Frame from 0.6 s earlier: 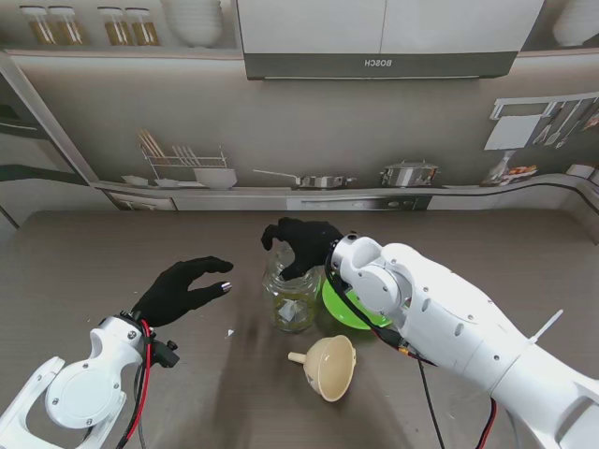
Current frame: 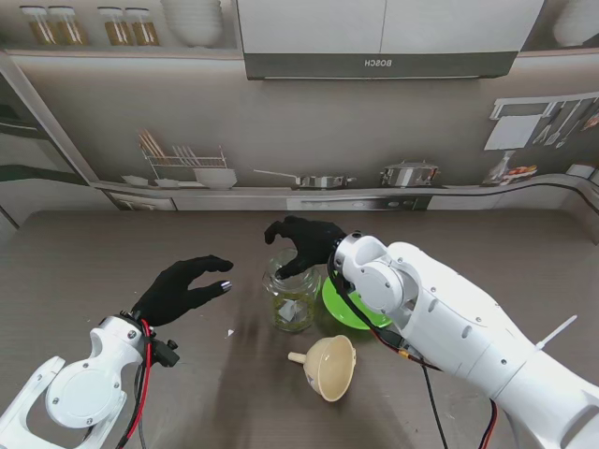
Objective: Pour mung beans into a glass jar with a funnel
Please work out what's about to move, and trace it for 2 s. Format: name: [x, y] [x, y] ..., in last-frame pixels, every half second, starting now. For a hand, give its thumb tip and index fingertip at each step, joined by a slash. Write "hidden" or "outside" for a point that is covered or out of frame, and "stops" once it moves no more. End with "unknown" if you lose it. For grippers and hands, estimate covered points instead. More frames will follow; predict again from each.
right black-gloved robot hand: [277, 275]/[269, 241] [289, 255]/[289, 225] [304, 249]/[305, 225] [316, 265]/[314, 234] [328, 272]/[326, 237]

